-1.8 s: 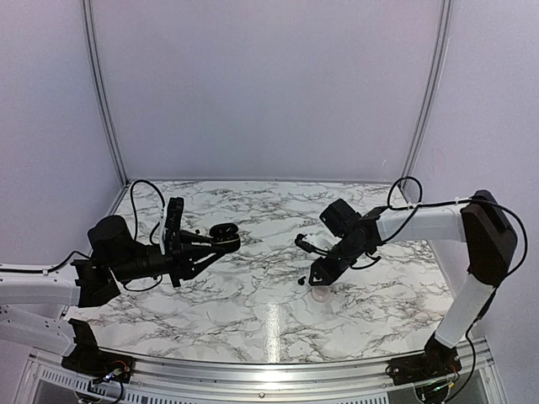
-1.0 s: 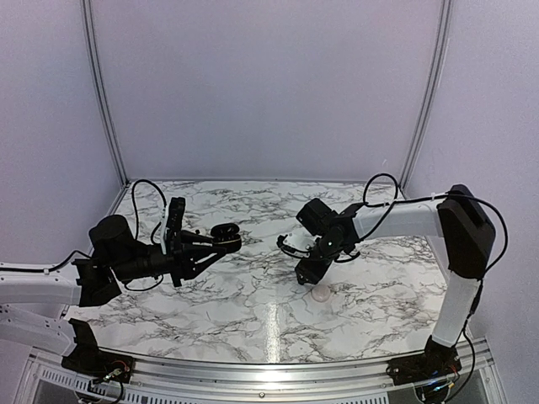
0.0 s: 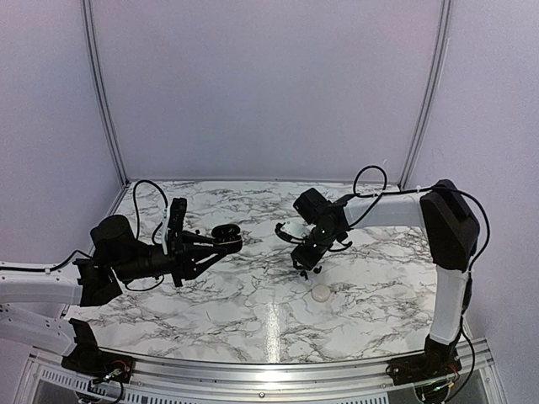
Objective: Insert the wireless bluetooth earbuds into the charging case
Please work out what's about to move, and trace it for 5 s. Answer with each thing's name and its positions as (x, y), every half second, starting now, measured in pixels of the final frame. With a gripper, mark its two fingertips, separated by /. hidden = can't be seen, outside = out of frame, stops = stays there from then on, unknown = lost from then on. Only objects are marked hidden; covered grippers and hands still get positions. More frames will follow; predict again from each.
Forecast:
black earbud: (304, 274) (304, 274) (306, 274) (306, 274) (306, 275) (306, 274) (302, 260) (284, 223) (267, 229) hidden hidden
robot's left gripper: (222, 244)/(224, 251) (222, 244)/(224, 251) (222, 244)/(224, 251) (222, 244)/(224, 251) (222, 244)/(224, 251) (222, 244)/(224, 251) (222, 244)/(224, 251) (221, 243)/(224, 250) (222, 246)/(224, 254) (223, 251)/(224, 261) (223, 254)/(223, 265)
robot's right gripper: (296, 267)/(304, 258) (299, 273)/(307, 264) (299, 273)/(305, 267) (299, 274)/(305, 268) (301, 275)/(307, 269) (303, 274)/(306, 270) (300, 255)/(304, 252) (280, 214)/(284, 208) (254, 231)/(256, 222) (243, 243)/(246, 233) (241, 238)/(243, 228)

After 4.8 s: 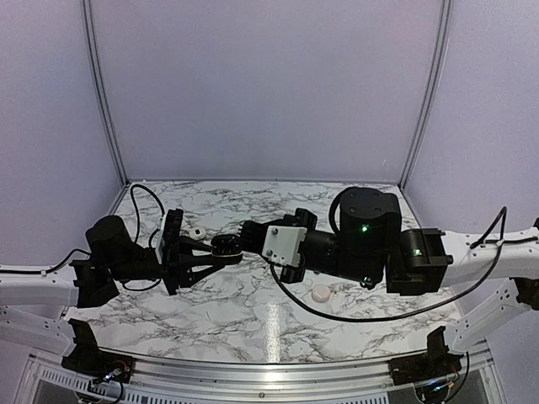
robot's right gripper: (243, 238)/(245, 228) (237, 244)/(240, 235) (233, 244)/(235, 235) (232, 243)/(235, 234) (232, 244)/(234, 235) (232, 245)/(234, 236) (232, 248)/(234, 239) (233, 245)/(235, 236) (231, 252)/(233, 243) (228, 257)/(231, 241) (231, 262)/(236, 237)

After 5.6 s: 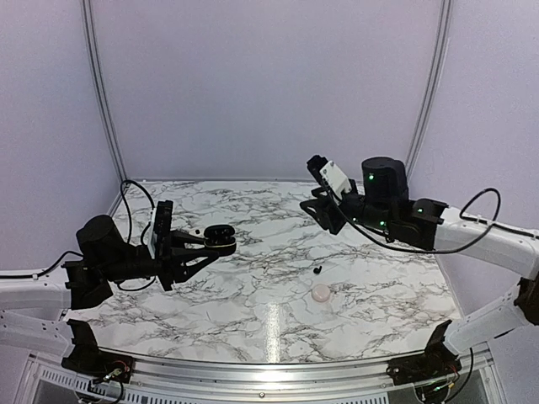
robot's right gripper: (301, 207)/(312, 195) (311, 265)/(322, 251) (311, 274)/(322, 258) (310, 263)/(322, 248) (307, 258)/(318, 243) (312, 271)/(322, 256) (313, 278)/(322, 265) (316, 282)/(323, 273) (313, 277)/(318, 270) (313, 272)/(316, 267) (313, 271)/(316, 268)

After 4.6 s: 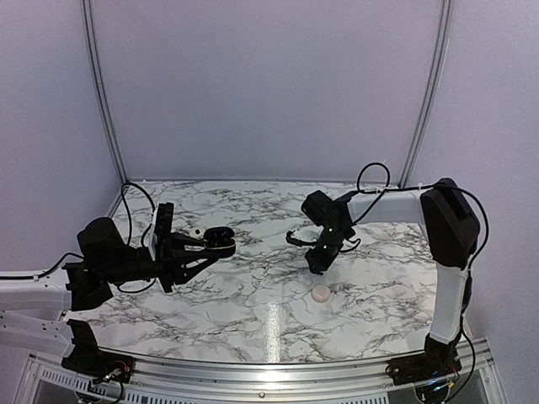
black charging case: (220, 242) (219, 242) (217, 236) (216, 230) (213, 223) (209, 217) (207, 216) (206, 215) stops
black earbud: (319, 272) (319, 272) (298, 238) (277, 205) (249, 190) (221, 205) hidden hidden hidden hidden hidden
robot's left gripper: (215, 247)/(217, 256) (215, 246)/(217, 256) (215, 246)/(217, 255) (213, 241)/(216, 250) (209, 229)/(213, 237) (205, 223)/(210, 231) (204, 221)/(208, 230) (203, 220)/(207, 228) stops
robot's right gripper: (313, 271)/(316, 268) (313, 271)/(316, 268) (308, 249)/(311, 245) (289, 187)/(293, 183) (242, 178)/(245, 173) (208, 205)/(211, 199) (196, 209)/(200, 203) (192, 207)/(197, 202) (189, 211)/(194, 205) (192, 203)/(198, 197) (188, 204)/(194, 199)

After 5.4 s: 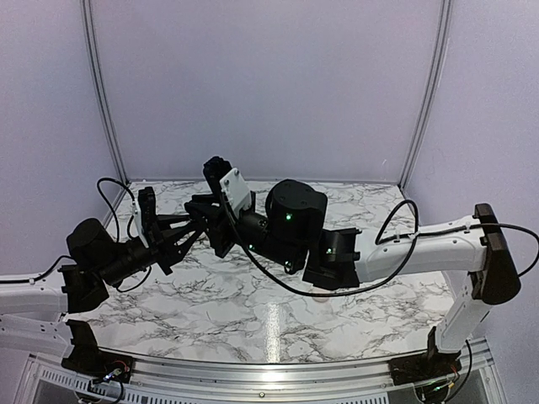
black charging case: (200, 215) (200, 215) (198, 214) (197, 213) (196, 212) (196, 212) (196, 211) (197, 211) (198, 213) (200, 216) (206, 225)
robot's left gripper: (199, 218)/(204, 226) (196, 219)/(201, 227) (194, 218)/(199, 225) (193, 216)/(198, 224) (193, 216)/(198, 223) (192, 216)/(198, 223) (192, 215)/(198, 223) (192, 215)/(198, 223) (195, 217)/(200, 225) (196, 219)/(201, 226) (202, 230)/(206, 240)
robot's right gripper: (189, 204)/(195, 199) (191, 203)/(197, 199) (193, 201)/(199, 198) (186, 201)/(192, 197) (184, 202)/(190, 198) (186, 202)/(192, 199) (186, 205)/(194, 200) (183, 206)/(195, 199) (181, 202)/(196, 192) (185, 200)/(203, 186) (225, 189)/(238, 172)

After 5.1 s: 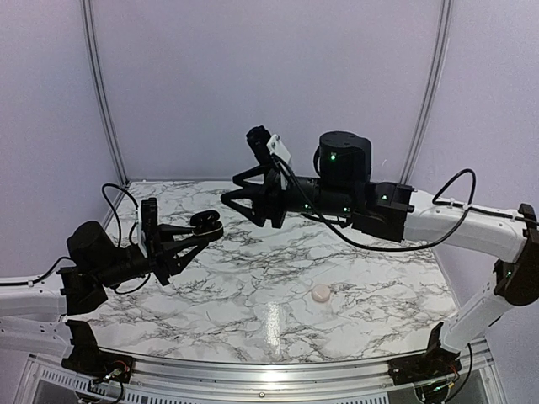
black charging case: (207, 226) (212, 233) (214, 237) (218, 240) (221, 229) (223, 221) (231, 231) (230, 233) stops
robot's left gripper: (203, 232)/(206, 241) (209, 239)/(211, 249) (210, 241)/(212, 251) (213, 242)/(215, 252) (210, 222)/(215, 227) (220, 225)/(226, 226) (225, 235)/(231, 235) (223, 237)/(231, 236) (209, 228)/(232, 226) (211, 206)/(237, 211) (200, 197)/(227, 203)
robot's right gripper: (222, 199)/(234, 181) (215, 233)/(220, 210) (214, 245)/(216, 224) (216, 248)/(216, 232) (242, 231)/(246, 211) (276, 230)/(288, 217) (280, 231)/(293, 218) (284, 235)/(299, 225) (300, 255)/(318, 249) (315, 289)/(338, 282) (308, 299)/(326, 291)

